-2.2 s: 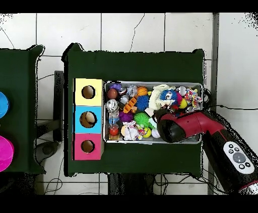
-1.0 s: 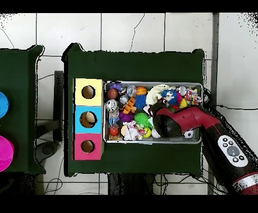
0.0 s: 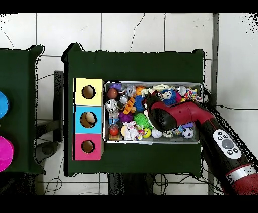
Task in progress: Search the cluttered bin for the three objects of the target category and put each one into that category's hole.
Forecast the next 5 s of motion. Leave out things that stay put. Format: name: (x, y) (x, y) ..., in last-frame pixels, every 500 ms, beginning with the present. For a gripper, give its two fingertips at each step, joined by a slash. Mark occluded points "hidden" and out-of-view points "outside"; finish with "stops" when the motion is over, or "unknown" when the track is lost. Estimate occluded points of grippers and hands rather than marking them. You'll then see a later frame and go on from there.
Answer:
cream cloth: (156, 94) (155, 93) (149, 95) (145, 100) (140, 105) (138, 109) (136, 114) (132, 120) (128, 125) stops
gripper: (148, 92)/(148, 92) (147, 92)/(147, 92) (141, 99)/(141, 99) (134, 108)/(134, 108) (131, 117)/(131, 117) (129, 123)/(129, 123) (123, 130)/(123, 130) (117, 139)/(117, 139) (118, 147)/(118, 147) (119, 146)/(119, 146) (120, 145)/(120, 145)

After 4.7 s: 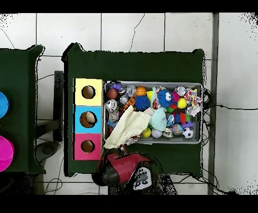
cream cloth: (127, 127) (128, 126) (128, 126) (128, 126) (128, 126) (128, 126) (128, 125) (129, 122) (129, 120) stops
gripper: (119, 146)/(119, 146) (121, 144)/(121, 144) (121, 144)/(121, 144) (121, 144)/(121, 144) (121, 144)/(121, 144) (121, 144)/(121, 144) (121, 142)/(121, 142) (120, 127)/(120, 127) (122, 114)/(122, 114) (121, 111)/(122, 110) (117, 113)/(124, 110)

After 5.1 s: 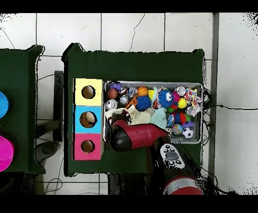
gripper: (117, 113)/(124, 110) (119, 112)/(126, 109) (121, 112)/(129, 110) (122, 107)/(129, 104) (120, 105)/(127, 101) (119, 106)/(125, 100) (122, 104)/(126, 97) (129, 99)/(133, 92) (141, 96)/(145, 89) (147, 94)/(150, 86) (153, 96)/(156, 89)

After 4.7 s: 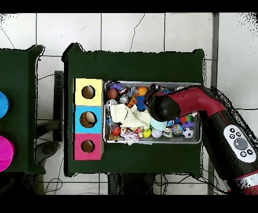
gripper: (150, 95)/(153, 87) (155, 97)/(158, 90) (158, 100)/(161, 93) (160, 104)/(163, 98) (158, 104)/(161, 98) (156, 104)/(159, 98) (155, 105)/(158, 98) (148, 111)/(151, 104) (147, 112)/(150, 105) (145, 111)/(147, 105) (139, 109)/(142, 102)

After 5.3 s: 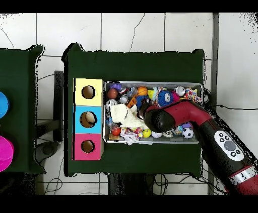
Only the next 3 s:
gripper: (139, 108)/(141, 101) (140, 107)/(143, 100) (144, 105)/(146, 98) (151, 106)/(153, 99) (154, 105)/(156, 98) (151, 107)/(153, 100) (152, 107)/(153, 101)

